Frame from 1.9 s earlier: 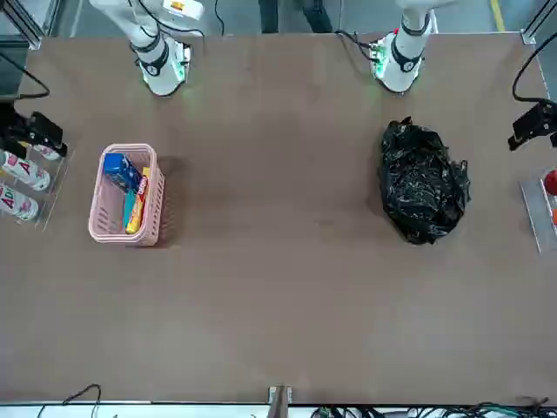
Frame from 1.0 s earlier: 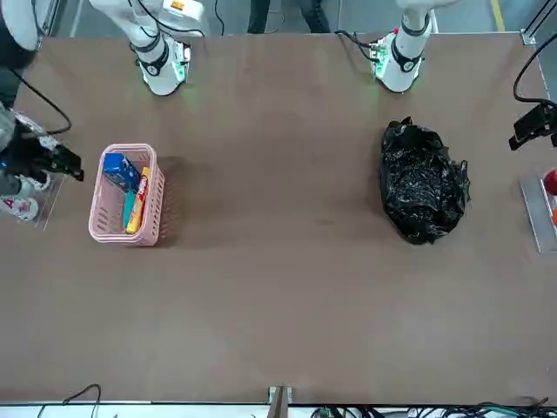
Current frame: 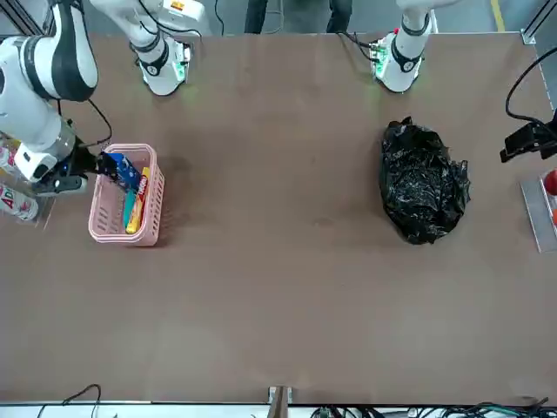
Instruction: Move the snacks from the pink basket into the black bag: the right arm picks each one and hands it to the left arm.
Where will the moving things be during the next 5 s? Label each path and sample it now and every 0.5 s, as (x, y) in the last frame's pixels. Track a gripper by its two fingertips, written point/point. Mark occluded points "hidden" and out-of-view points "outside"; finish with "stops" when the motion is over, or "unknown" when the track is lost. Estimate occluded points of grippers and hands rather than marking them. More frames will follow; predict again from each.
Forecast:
left gripper: (117, 176)/(103, 182) (111, 170)/(97, 176) (116, 164)/(101, 172) (122, 161)/(104, 171) stops

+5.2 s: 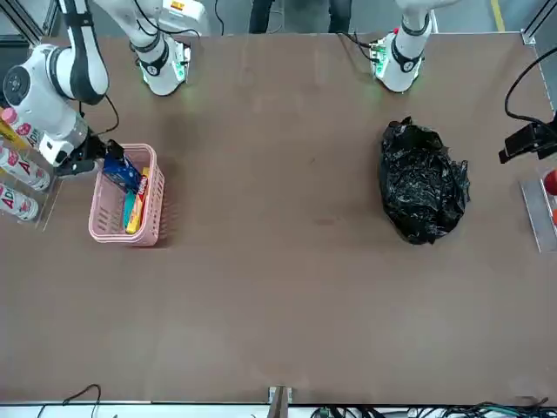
blue snack box: (123, 174) (123, 174) (123, 174) (123, 173) (123, 172) (124, 170) (122, 162) (116, 152) (113, 141) (122, 132) (153, 132)
left gripper: (124, 161)/(105, 171) (124, 160)/(106, 171) (125, 159)/(107, 171) (125, 159)/(108, 171) (126, 158)/(110, 170) (126, 156)/(112, 169) (122, 149)/(109, 162) (115, 137)/(104, 151) (111, 126)/(100, 140) (117, 115)/(106, 132) (144, 114)/(135, 131)
right gripper: (500, 161)/(520, 166) (500, 161)/(520, 166) (500, 161)/(520, 166) (500, 161)/(520, 166) (500, 161)/(520, 166) (500, 161)/(520, 166) (499, 161)/(519, 166) (496, 162)/(516, 167) (490, 165)/(510, 170) (473, 175)/(494, 179) (456, 185)/(473, 185)

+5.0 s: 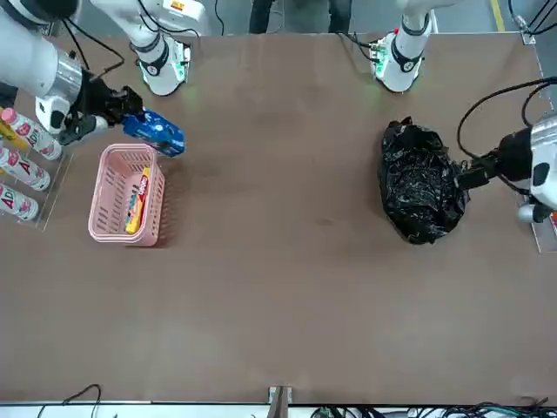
blue snack box: (153, 132) (199, 141) (248, 146) (281, 145) (301, 143) (309, 146) (314, 146) (319, 140) (321, 137) (326, 135) (352, 144)
left gripper: (144, 114)/(135, 131) (188, 125)/(180, 140) (235, 131)/(228, 144) (268, 131)/(261, 142) (289, 128)/(282, 139) (298, 130)/(291, 141) (304, 129)/(297, 140) (309, 123)/(302, 134) (312, 120)/(304, 132) (315, 117)/(303, 130) (315, 118)/(298, 130)
right gripper: (456, 185)/(473, 185) (426, 208)/(436, 186) (392, 222)/(397, 187) (359, 217)/(366, 175) (347, 192)/(352, 148) (342, 169)/(345, 127) (335, 168)/(336, 130) (326, 163)/(333, 130) (321, 155)/(331, 132) (328, 151)/(336, 133) (354, 163)/(363, 143)

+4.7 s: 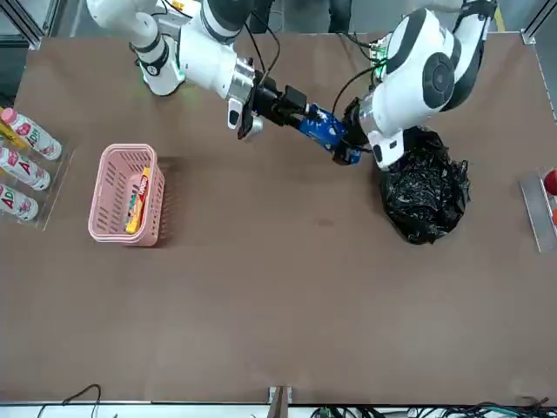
blue snack box: (330, 133) (366, 151) (419, 169) (420, 173) (420, 178) (421, 183) (423, 187) stops
left gripper: (318, 116)/(302, 130) (312, 120)/(296, 131) (288, 145)/(268, 159) (236, 147)/(214, 160) (191, 155)/(168, 166) (162, 167)/(141, 178) (153, 174)/(133, 184) (146, 181)/(128, 189) (142, 185)/(125, 193) stops
right gripper: (332, 151)/(340, 132) (369, 172)/(378, 151) (421, 185)/(429, 167) (421, 187)/(429, 170) (421, 190)/(428, 173) (420, 195)/(429, 174) (427, 205)/(435, 172) (450, 215)/(451, 173) (483, 212)/(491, 175) (490, 181)/(502, 161) (492, 153)/(514, 147)

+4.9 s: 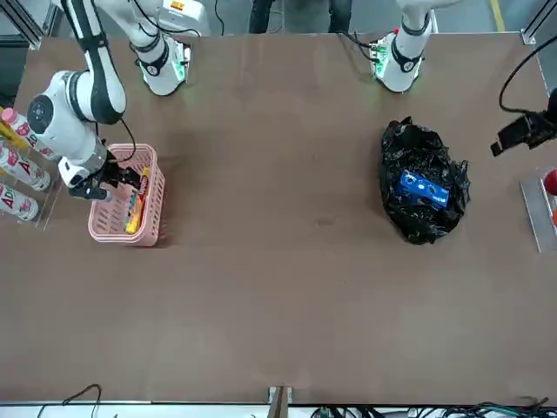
left gripper: (141, 187)/(126, 194) (143, 190)/(129, 196) (145, 193)/(131, 198) (147, 193)/(133, 199) stops
right gripper: (493, 153)/(512, 146) (489, 151)/(522, 150) (488, 150)/(529, 152) (497, 151)/(538, 151) (505, 150)/(547, 151) (502, 152)/(544, 154) (501, 158)/(542, 158) (502, 161)/(543, 161) (506, 168)/(547, 167) (509, 175)/(549, 173) (511, 177)/(551, 175)

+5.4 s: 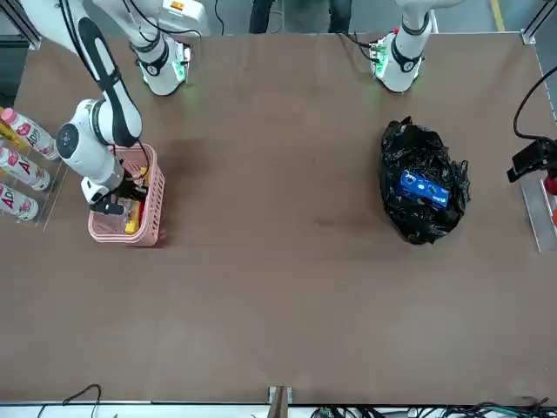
yellow wafer pack: (138, 200) (137, 198) (137, 196) (135, 194) (131, 193) (127, 191) (127, 186) (164, 181) (231, 170) (298, 153) (329, 147)
left gripper: (144, 197)/(137, 199) (144, 195)/(136, 197) (144, 193)/(136, 195) (142, 191)/(133, 193) (135, 190)/(127, 191) (128, 187)/(121, 189) (129, 181)/(122, 183) (164, 169)/(157, 173) (223, 157)/(216, 163) (288, 146)/(283, 153) (319, 141)/(313, 149)
right gripper: (510, 180)/(550, 178) (509, 181)/(549, 179) (509, 182)/(549, 180) (508, 183)/(548, 180) (506, 184)/(546, 181) (504, 184)/(544, 181) (503, 184)/(542, 182) (487, 192)/(522, 185) (463, 206)/(477, 185) (433, 209)/(442, 177) (402, 196)/(407, 161)

